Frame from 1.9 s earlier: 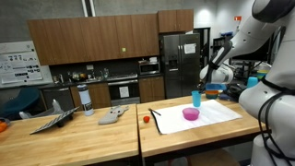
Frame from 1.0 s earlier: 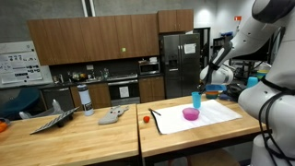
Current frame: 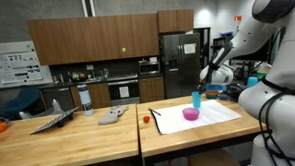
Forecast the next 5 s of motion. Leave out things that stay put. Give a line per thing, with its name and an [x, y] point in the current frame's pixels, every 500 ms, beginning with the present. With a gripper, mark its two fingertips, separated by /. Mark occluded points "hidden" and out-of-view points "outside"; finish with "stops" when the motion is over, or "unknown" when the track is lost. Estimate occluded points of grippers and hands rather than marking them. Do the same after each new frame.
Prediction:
gripper: [200, 95]/[200, 95] [200, 94]/[198, 94] [202, 94]/[197, 94] [203, 94]/[196, 94] [202, 88]/[193, 89] [189, 89]/[181, 91] [190, 92]/[182, 93] [190, 92]/[181, 94] [189, 91]/[181, 94] [179, 92]/[173, 95] [174, 94]/[168, 96]

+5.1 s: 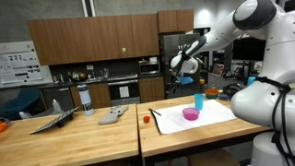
gripper: [174, 94]/[167, 96] [169, 99]/[163, 102] [167, 100]/[161, 104] [166, 99]/[161, 103] [167, 100]/[162, 104] [169, 104]/[161, 108] [169, 107]/[160, 110] [164, 106]/[156, 108] stops

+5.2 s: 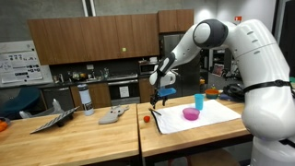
black fork: [155, 112] [155, 112] [155, 112] [155, 112] [155, 112] [155, 112] [156, 112] [155, 110] [154, 105] [156, 105] [160, 105]
gripper: [163, 106]/[155, 109] [164, 107]/[155, 110] [163, 108]/[155, 111] [163, 109]/[154, 112] [164, 112]/[155, 115] [162, 112]/[157, 114] [160, 114]/[158, 115] [160, 114]/[159, 114] [157, 107]/[156, 108] [159, 108]/[158, 109] [165, 108]/[163, 109]

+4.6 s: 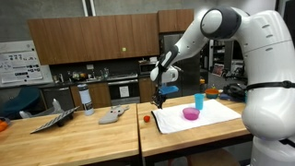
black fork: [156, 105] [161, 106] [161, 106] [164, 108] [167, 113] [171, 117] [173, 119] stops
gripper: [160, 108]/[159, 109] [166, 108]/[164, 109] [166, 108]/[164, 109] [166, 111]/[164, 112] [170, 118]/[169, 119] [175, 122]/[174, 123] [181, 121]/[179, 122] [181, 120]/[177, 122] [182, 120]/[176, 122] [179, 116]/[169, 120] [174, 117]/[163, 119]

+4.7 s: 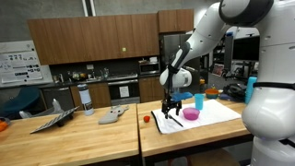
gripper: [177, 116]/[167, 119] [174, 117]/[163, 119] [174, 118]/[163, 120] [166, 119]/[155, 117] [166, 118]/[155, 117] [164, 113]/[153, 113] [162, 113]/[150, 113] [159, 115]/[148, 114] [156, 115]/[144, 114] [153, 117]/[142, 116] [153, 118]/[141, 117]

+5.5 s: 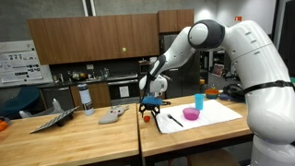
small red toy fruit: [147, 119] [147, 119] [147, 119] [147, 119] [148, 118] [152, 115] [159, 112] [161, 112] [170, 112] [179, 111] [186, 110]
gripper: [155, 119]/[143, 118] [154, 120]/[143, 119] [151, 120]/[143, 119] [150, 120]/[143, 119] [151, 119]/[144, 119] [155, 116]/[148, 116] [162, 114]/[155, 114] [165, 113]/[158, 113] [173, 113]/[166, 113] [184, 113]/[177, 114] [189, 110]/[182, 111]

